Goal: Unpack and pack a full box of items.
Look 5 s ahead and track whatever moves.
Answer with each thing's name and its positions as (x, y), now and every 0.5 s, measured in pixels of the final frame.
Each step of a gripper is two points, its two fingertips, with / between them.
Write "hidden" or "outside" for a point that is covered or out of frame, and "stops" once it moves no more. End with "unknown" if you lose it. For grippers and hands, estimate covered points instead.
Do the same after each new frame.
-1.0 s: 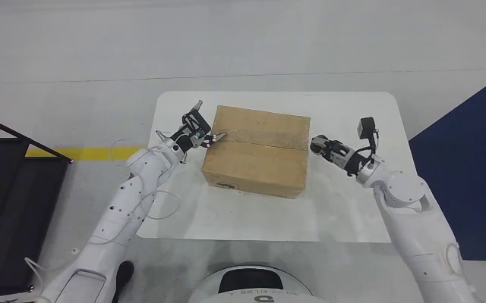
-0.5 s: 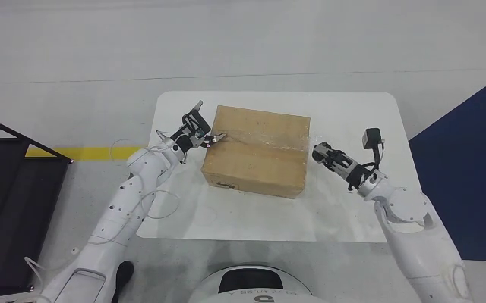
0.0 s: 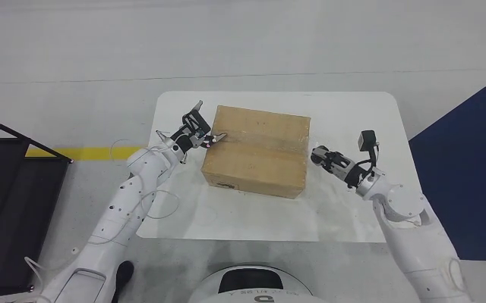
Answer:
robot's left gripper: (198, 99)/(226, 135) (185, 88)/(219, 122) (192, 97)/(223, 131) (197, 102)/(225, 136) (200, 103)/(226, 138) (200, 103)/(226, 138) (200, 103)/(226, 138) (195, 101)/(223, 136) (198, 101)/(226, 136) (200, 100)/(226, 136) (201, 98)/(227, 134)
robot's right gripper: (312, 148)/(312, 148) (312, 150)/(312, 150) (314, 150)/(314, 150) (316, 151)/(316, 152) (347, 151)/(331, 156) (285, 144)/(286, 147) (230, 131)/(231, 131) (224, 132)/(224, 133) (237, 132)/(238, 132) (261, 136)/(262, 136) (282, 141)/(282, 141)

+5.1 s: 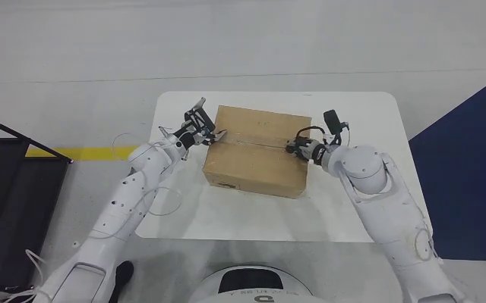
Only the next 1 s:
robot's left gripper: (201, 97)/(227, 133) (201, 91)/(226, 129) (143, 74)/(185, 100)
robot's right gripper: (287, 141)/(287, 141) (312, 142)/(312, 143) (338, 122)/(338, 123)

